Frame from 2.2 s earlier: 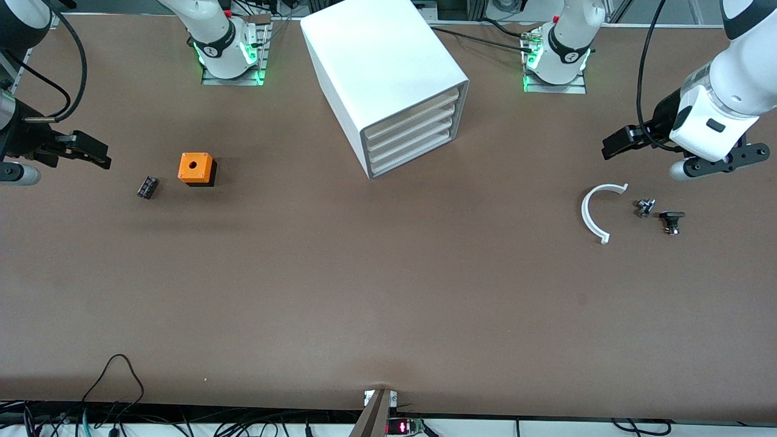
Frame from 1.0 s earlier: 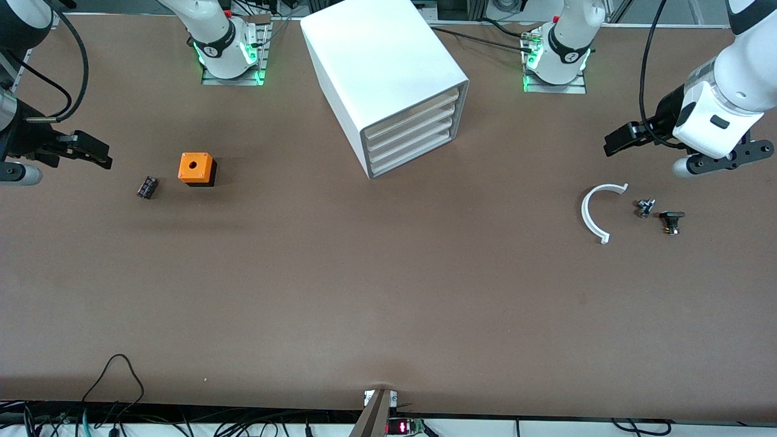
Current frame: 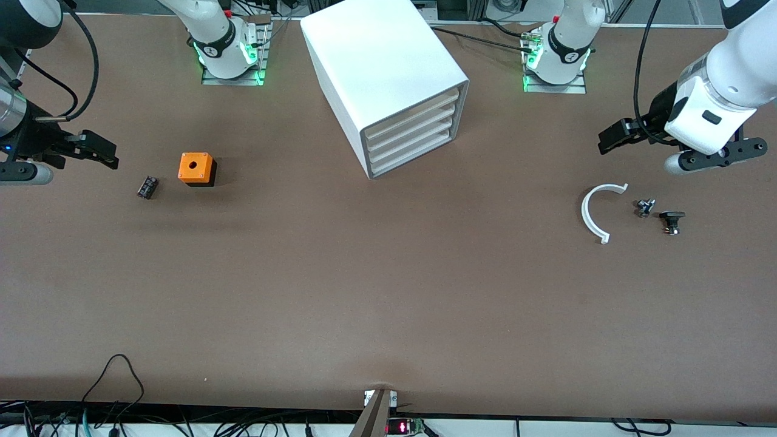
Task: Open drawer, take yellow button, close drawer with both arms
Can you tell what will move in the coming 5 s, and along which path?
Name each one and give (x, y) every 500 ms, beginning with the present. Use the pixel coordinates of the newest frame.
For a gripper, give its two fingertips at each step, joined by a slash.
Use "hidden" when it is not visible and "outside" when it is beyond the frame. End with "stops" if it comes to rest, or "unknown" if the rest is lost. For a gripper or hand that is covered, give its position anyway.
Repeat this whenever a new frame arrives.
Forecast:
white top drawer: (402, 90) (402, 90) (402, 90) (402, 90) (402, 90) (406, 97) (410, 107) (415, 117) (426, 135) stops
yellow button with black body: hidden hidden hidden hidden hidden hidden hidden (412, 134) (423, 151) stops
robot's left gripper: (602, 149)/(646, 140) (595, 150)/(640, 141) (544, 159)/(583, 155) (490, 135)/(519, 136) (455, 108)/(478, 116) (431, 97)/(452, 108) (432, 100)/(440, 104) (446, 128)/(452, 132) (462, 149)/(469, 153) (468, 164)/(489, 174) (544, 184)/(572, 195)
robot's right gripper: (65, 165)/(114, 165) (66, 166)/(114, 166) (66, 166)/(114, 167) (71, 170)/(119, 170) (100, 179)/(146, 177) (107, 183)/(153, 181) (110, 185)/(155, 182) (110, 187)/(155, 185) (123, 200)/(167, 193) (194, 221)/(236, 201) (340, 192)/(367, 156)

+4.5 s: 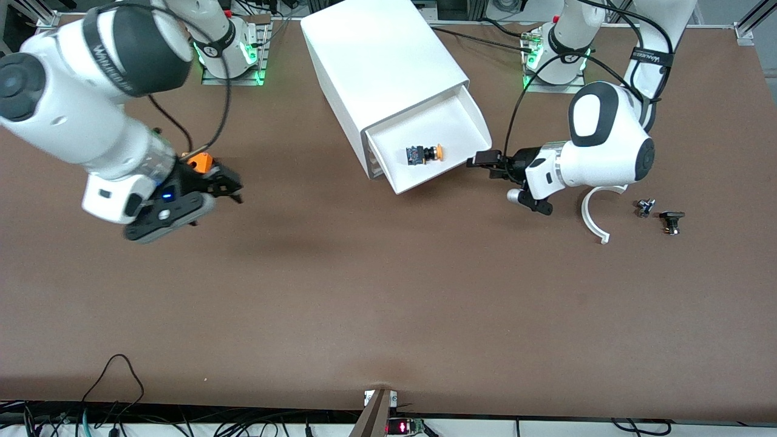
yellow button with black body: (424, 154) (424, 154) (424, 154) (424, 154) (424, 154) (424, 152) (424, 149) (422, 150) (393, 171) (341, 208) (292, 222)
robot's left gripper: (469, 165)/(490, 175) (546, 183)/(573, 195) (646, 142)/(687, 154) (647, 143)/(694, 153) (649, 147)/(695, 155) (653, 147)/(700, 155) (654, 147)/(701, 156) (653, 150)/(700, 158) (651, 153)/(698, 162) (613, 161)/(658, 165) (522, 186)/(560, 184)
robot's right gripper: (197, 221)/(239, 201) (342, 192)/(370, 156) (414, 179)/(419, 142) (422, 178)/(420, 145) (412, 172)/(409, 139) (419, 168)/(415, 136) (421, 163)/(418, 144) (422, 163)/(420, 149) (385, 185)/(389, 170) (325, 218)/(338, 206) (262, 234)/(279, 228)

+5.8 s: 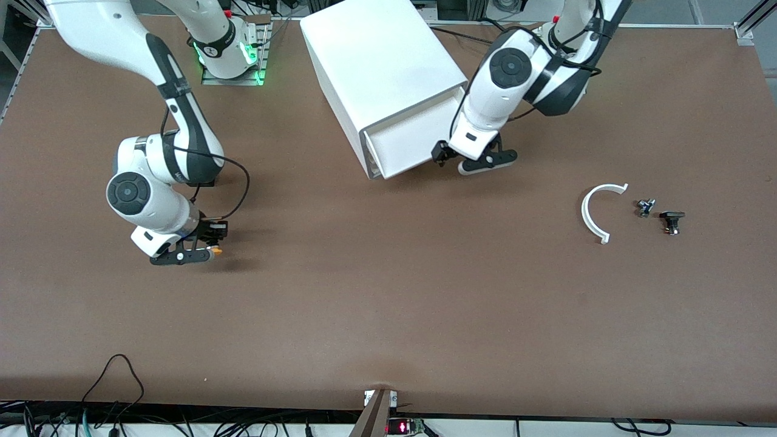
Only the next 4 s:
white top drawer: (418, 123) (405, 97) (402, 90) stops
robot's left gripper: (441, 164)/(473, 156) (419, 138)/(449, 130) (414, 132)/(444, 124) (446, 166)/(475, 153) (540, 180)/(573, 173) (619, 152)/(661, 146) (613, 147)/(657, 142) stops
robot's right gripper: (204, 237)/(219, 236) (195, 241)/(210, 239) (191, 235)/(206, 233) (176, 239)/(207, 236) (173, 243)/(208, 239) (158, 215)/(197, 212) (103, 191)/(153, 189) (23, 154)/(73, 162) (27, 151)/(78, 155)

